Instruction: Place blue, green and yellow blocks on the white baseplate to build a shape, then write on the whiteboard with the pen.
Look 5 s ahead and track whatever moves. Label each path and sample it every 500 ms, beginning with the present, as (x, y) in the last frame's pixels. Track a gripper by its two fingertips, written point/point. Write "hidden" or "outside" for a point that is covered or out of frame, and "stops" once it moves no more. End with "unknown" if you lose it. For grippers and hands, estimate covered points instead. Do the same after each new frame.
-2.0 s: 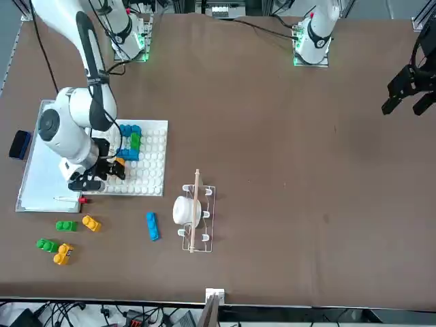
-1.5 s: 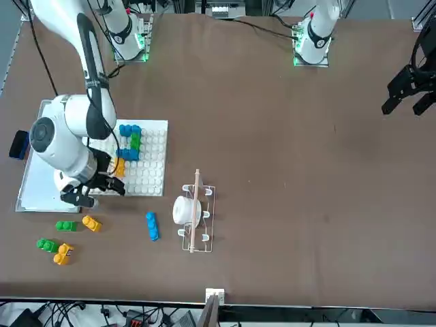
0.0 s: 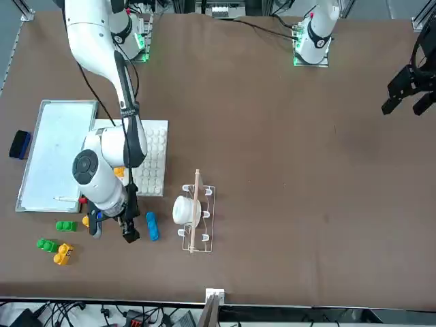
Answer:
left gripper: (133, 240)/(134, 214) (131, 243)/(137, 222) (138, 242)/(142, 225) (144, 239)/(147, 223) (153, 234)/(147, 221) (159, 226)/(143, 220) (161, 223)/(143, 221) (161, 224)/(145, 224) stops

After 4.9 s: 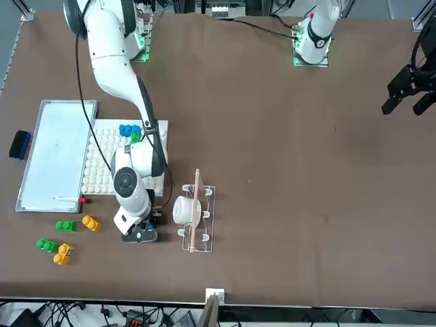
long blue block: (153, 226) (152, 227) (152, 227) (144, 222) (127, 207) (120, 191) (122, 181) (122, 178) stops
left gripper: (159, 223)/(146, 225) (159, 224)/(146, 225) (158, 224)/(145, 224) (149, 223)/(138, 218) (129, 212)/(121, 202) (116, 202)/(114, 186) (113, 193)/(114, 175) (113, 188)/(114, 172) (114, 186)/(115, 171) stops

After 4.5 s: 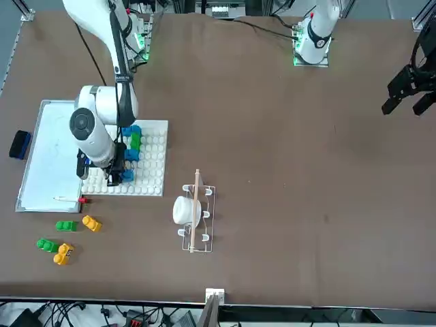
left gripper: (114, 185)/(116, 170) (114, 185)/(116, 170) (114, 185)/(116, 170) (114, 185)/(117, 170) (114, 186)/(117, 171) (114, 187)/(117, 173) (115, 187)/(117, 173) (115, 188)/(117, 174) (116, 189)/(118, 174) (117, 191)/(120, 171) (115, 194)/(119, 167)

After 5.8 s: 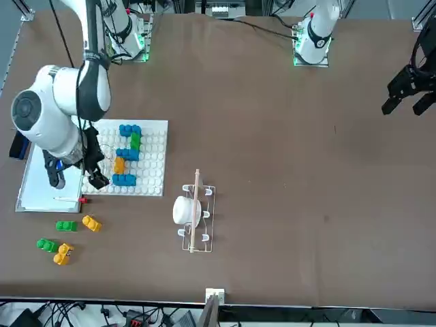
left gripper: (103, 187)/(103, 157) (99, 183)/(94, 153) (97, 179)/(87, 153) (101, 178)/(84, 159) (105, 181)/(86, 164) (94, 193)/(82, 171) (76, 207)/(73, 182) (72, 212)/(73, 188) (73, 214)/(77, 191) (80, 210)/(84, 190) (81, 210)/(84, 190)

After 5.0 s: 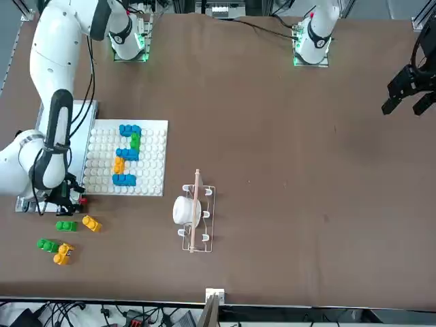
white pen with red cap: (71, 200) (71, 200) (71, 200) (71, 200) (71, 200) (71, 200) (72, 201) (71, 202) (66, 197) (59, 186) (50, 166)
left gripper: (81, 210)/(84, 190) (80, 209)/(83, 191) (84, 211)/(85, 193) (85, 210)/(86, 194) (86, 209)/(87, 195) (87, 207)/(86, 197) (87, 207)/(87, 199) (85, 208)/(84, 199) (78, 201)/(78, 191) (69, 189)/(71, 179) (57, 169)/(60, 159)

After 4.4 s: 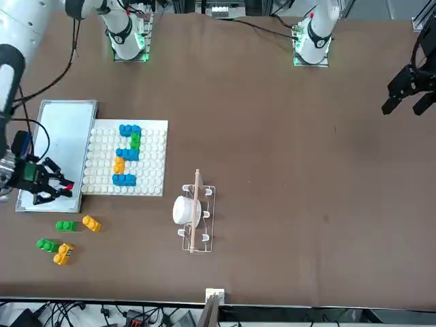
white pen with red cap: (61, 191) (52, 171) (43, 151) (44, 141) (48, 137) (51, 136) (53, 137) (56, 138) (59, 140) (62, 142) (65, 144)
left gripper: (72, 194)/(74, 184) (60, 174)/(63, 164) (48, 154)/(52, 144) (48, 142)/(52, 133) (50, 138)/(54, 129) (53, 136)/(57, 128) (55, 137)/(59, 129) (58, 138)/(62, 130) (62, 140)/(66, 132) (66, 142)/(70, 134) (69, 144)/(73, 137)

